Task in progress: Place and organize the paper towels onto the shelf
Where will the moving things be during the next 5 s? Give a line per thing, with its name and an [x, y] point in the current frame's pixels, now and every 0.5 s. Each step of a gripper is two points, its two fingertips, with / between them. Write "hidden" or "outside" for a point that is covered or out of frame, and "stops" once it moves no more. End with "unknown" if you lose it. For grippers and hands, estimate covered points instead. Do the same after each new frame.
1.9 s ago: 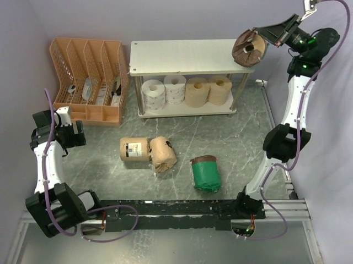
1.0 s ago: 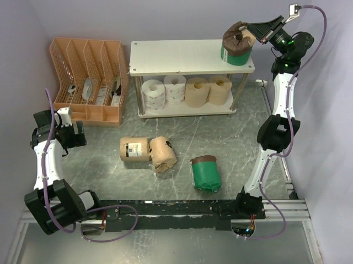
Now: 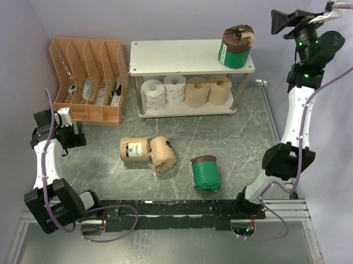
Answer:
green and brown wrapped roll: [205, 173] [205, 173] [205, 173] [205, 174] [205, 174] [208, 170] [213, 113] [214, 58] [201, 37] [205, 40] [205, 42]
robot's right gripper: [274, 10]/[295, 10] [235, 111]/[249, 94] [211, 158]/[212, 142] [201, 161]/[203, 146] [201, 164]/[201, 153] [203, 158]/[203, 158] [215, 104]/[215, 104] [220, 51]/[220, 51] [204, 29]/[204, 29] [200, 37]/[200, 37] [191, 43]/[204, 20]

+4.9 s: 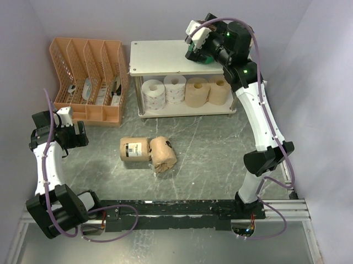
tan wrapped roll with black print: [163, 154] [163, 154] [163, 154] [163, 154] [160, 151] [157, 148] [153, 145] [153, 96] [166, 47] [174, 44] [176, 41]
robot's right gripper: [192, 44]/[205, 21] [176, 105]/[181, 81] [175, 164]/[175, 145] [166, 161]/[167, 143] [164, 156]/[164, 148] [164, 150]/[164, 150] [164, 147]/[164, 147] [161, 100]/[161, 100] [179, 48]/[179, 48] [182, 49]/[183, 50] [159, 49]/[174, 57]

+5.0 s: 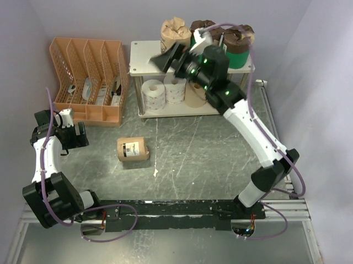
tan wrapped roll with white label: [133, 149] [133, 149] [133, 149] [133, 149] [133, 149] [131, 151] [143, 117] [147, 100] [156, 87] [157, 82] [154, 68]
robot's right gripper: [151, 60]/[167, 63] [148, 148]/[157, 136] [140, 140]/[151, 138] [143, 137]/[150, 137] [141, 140]/[149, 140] [139, 143]/[139, 143] [143, 120]/[143, 120] [153, 92]/[153, 92] [157, 83]/[157, 83] [155, 66]/[155, 66] [153, 47]/[153, 47]

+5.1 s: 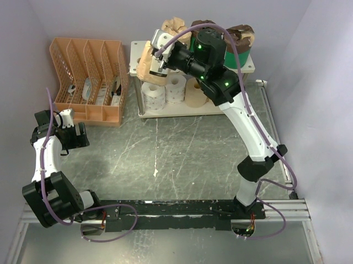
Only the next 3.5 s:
tan wrapped roll with white label: [153, 64] [145, 55] [142, 47] stops
robot's right gripper: [152, 45]/[152, 45] [144, 36]/[144, 36] [143, 29]/[143, 29] [146, 33]/[146, 33] [141, 53]/[141, 53] [140, 68]/[139, 52] [151, 120]/[146, 108] [181, 164]/[175, 150]

